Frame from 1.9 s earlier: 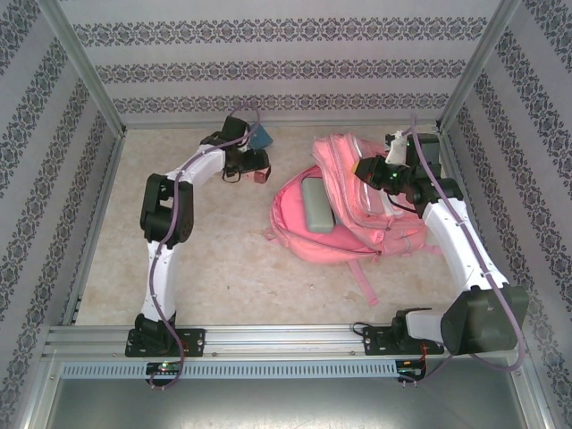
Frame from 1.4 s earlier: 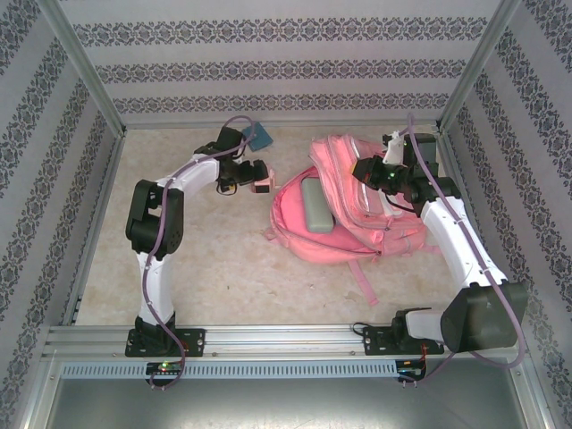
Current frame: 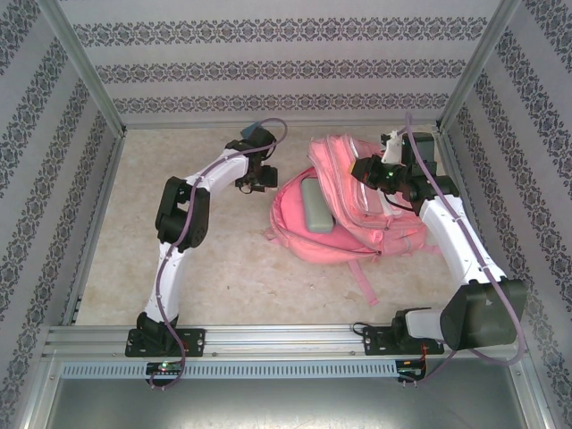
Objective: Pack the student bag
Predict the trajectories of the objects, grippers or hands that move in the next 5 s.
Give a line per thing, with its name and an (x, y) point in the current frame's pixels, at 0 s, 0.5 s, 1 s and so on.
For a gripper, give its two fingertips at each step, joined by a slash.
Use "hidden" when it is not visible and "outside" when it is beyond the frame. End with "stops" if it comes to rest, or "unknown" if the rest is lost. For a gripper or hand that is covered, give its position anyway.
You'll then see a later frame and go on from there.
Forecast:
small pink and black box: hidden hidden hidden (316, 213) hidden hidden hidden hidden (349, 239) stops
robot's left gripper: (247, 183)/(269, 184) (251, 181)/(268, 182) (246, 188)/(265, 189) (290, 213)/(309, 219) (327, 226)/(345, 234) (331, 230)/(351, 236) (333, 232)/(355, 239) (329, 229)/(356, 239) (295, 201)/(327, 211) (253, 156)/(276, 150) (262, 140)/(270, 134)

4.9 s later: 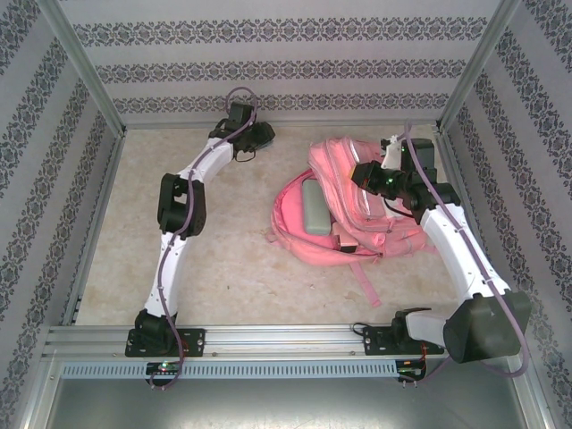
teal wallet: (256, 137) (256, 138) (240, 175) (230, 216) (229, 224) (229, 224) (229, 224) (249, 223) (270, 221) (290, 220) (294, 221)
robot's left gripper: (260, 140)/(269, 134) (254, 141)/(261, 133) (239, 178)/(247, 171) (228, 223)/(240, 217) (228, 219)/(246, 216) (235, 211)/(254, 213) (230, 226)/(247, 230) (236, 225)/(236, 225) (275, 197)/(276, 197) (292, 227)/(293, 227) (286, 228)/(307, 225)

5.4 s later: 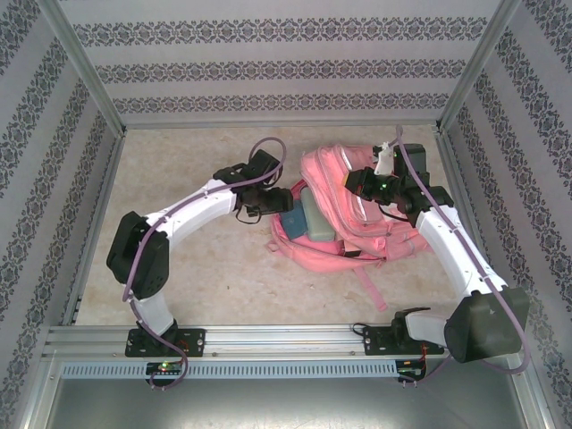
pink backpack: (345, 212) (344, 213) (341, 217) (341, 217) (344, 214) (329, 208) (309, 200) (310, 199) (312, 199) (315, 195) (319, 190)
robot's left gripper: (266, 210)/(288, 207) (270, 219)/(273, 219) (259, 229)/(275, 226) (260, 174)/(286, 172) (297, 184)/(307, 185) (264, 208)/(264, 208) (308, 241)/(322, 242) (277, 223)/(297, 220) (252, 248)/(270, 239) (270, 251)/(281, 244) (289, 223)/(289, 222)
robot's right gripper: (345, 182)/(346, 182) (343, 183)/(343, 183) (322, 203)/(325, 204) (335, 216)/(346, 219) (343, 248)/(353, 254) (341, 212)/(351, 217) (341, 168)/(352, 173) (342, 210)/(355, 214) (326, 241)/(339, 243) (316, 252)/(329, 252) (306, 255)/(321, 251)

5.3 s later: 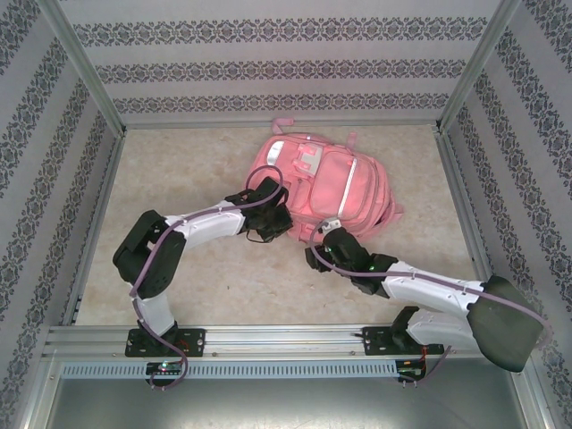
pink backpack: (321, 187) (322, 185) (323, 182) (324, 181) (315, 181) (296, 181) (285, 181) (281, 181) (273, 185) (251, 192) (248, 189)
robot's left gripper: (288, 228)/(288, 228) (291, 224)/(292, 224) (292, 224)/(292, 224) (292, 222)/(293, 222) (285, 220)/(286, 219) (236, 201)/(236, 201) (247, 216)/(261, 204) (285, 237)/(297, 225) (266, 227)/(266, 227) (190, 223)/(190, 222) (205, 231)/(216, 215)
robot's right gripper: (310, 250)/(323, 246) (308, 246)/(320, 243) (301, 240)/(312, 236) (307, 237)/(308, 236) (327, 236)/(327, 236) (345, 233)/(346, 233) (309, 241)/(310, 241) (303, 239)/(304, 239) (320, 230)/(321, 230) (295, 234)/(295, 234) (273, 237)/(273, 236)

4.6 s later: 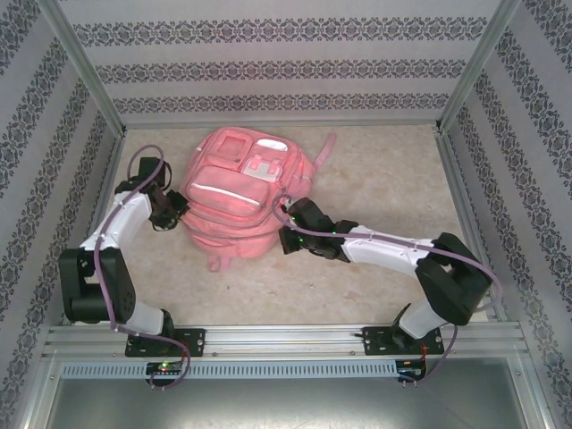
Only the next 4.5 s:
pink backpack: (246, 191) (248, 189) (246, 189) (240, 189) (239, 189) (262, 192) (275, 189) stops
robot's left gripper: (181, 219)/(186, 213) (221, 240)/(231, 224) (248, 238)/(255, 227) (231, 227)/(231, 226) (236, 221)/(237, 220) (298, 218)/(299, 218) (279, 199)/(310, 185) (149, 216)/(183, 208) (155, 209)/(186, 203) (170, 204)/(200, 204)
robot's right gripper: (284, 235)/(284, 235) (272, 236)/(272, 236) (272, 236)/(273, 236) (291, 221)/(291, 221) (292, 207)/(292, 207) (331, 185)/(341, 187) (358, 186)/(387, 193) (374, 201)/(407, 206) (367, 201)/(398, 201) (376, 195)/(406, 198)

